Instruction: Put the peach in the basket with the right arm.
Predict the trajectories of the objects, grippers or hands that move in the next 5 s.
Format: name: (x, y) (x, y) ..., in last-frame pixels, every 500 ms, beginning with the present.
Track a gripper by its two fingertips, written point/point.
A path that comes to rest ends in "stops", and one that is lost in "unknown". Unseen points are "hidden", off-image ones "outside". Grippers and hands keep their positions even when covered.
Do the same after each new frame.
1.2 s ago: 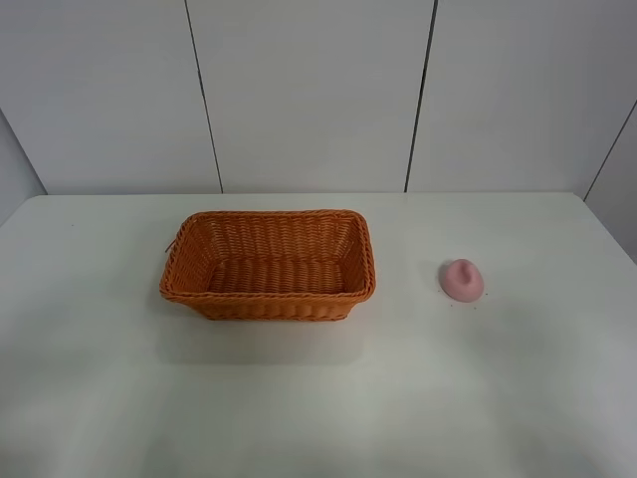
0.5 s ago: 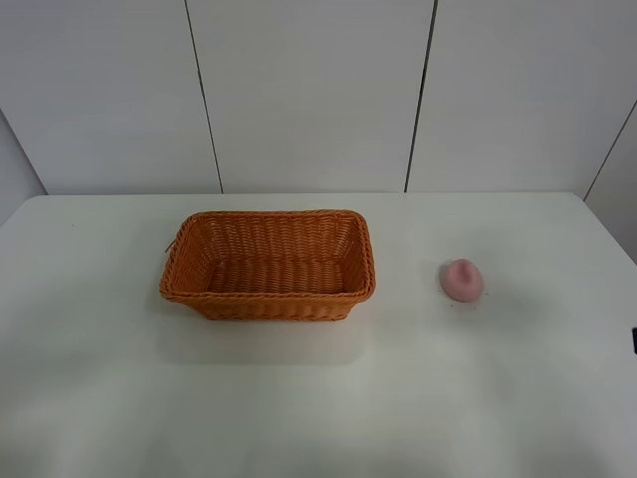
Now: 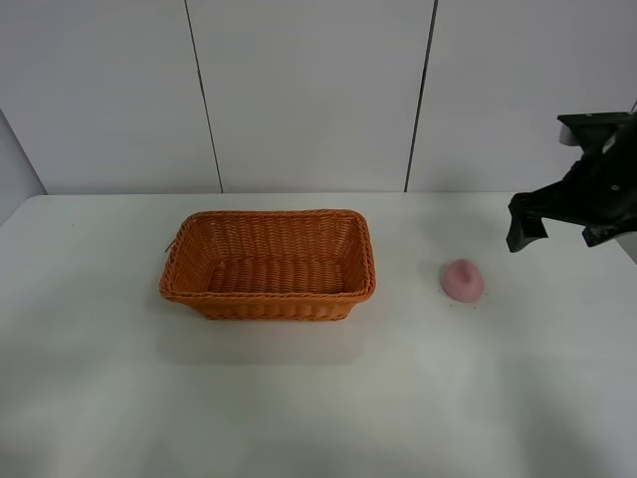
pink peach: (463, 281) (463, 281) (463, 281) (466, 279) (471, 187) (410, 158) (294, 199) (275, 247) (269, 272) stops
black gripper: (514, 250)/(590, 245) (457, 248)/(520, 240) (440, 284)/(497, 277) (461, 277)/(477, 272) (466, 187)/(481, 180) (404, 157)/(417, 150) (288, 198)/(301, 190) (255, 252)/(291, 232) (234, 241)/(289, 214) (260, 183)/(320, 161) (334, 165)/(393, 151)

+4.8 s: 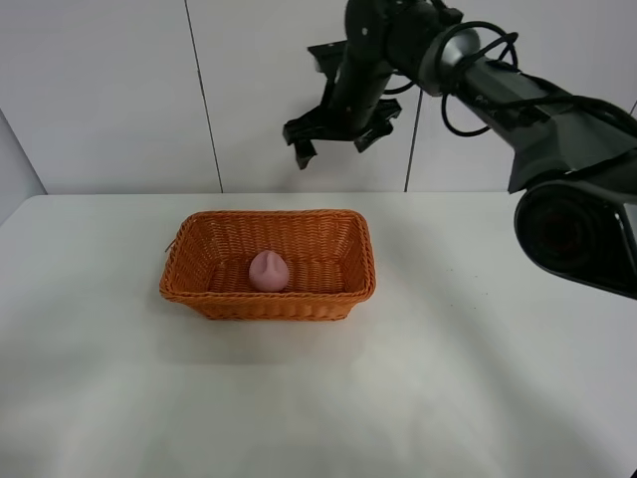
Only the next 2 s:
black gripper: (302, 168)/(360, 151) (369, 161)/(429, 151) (436, 153)/(497, 150) outside outside

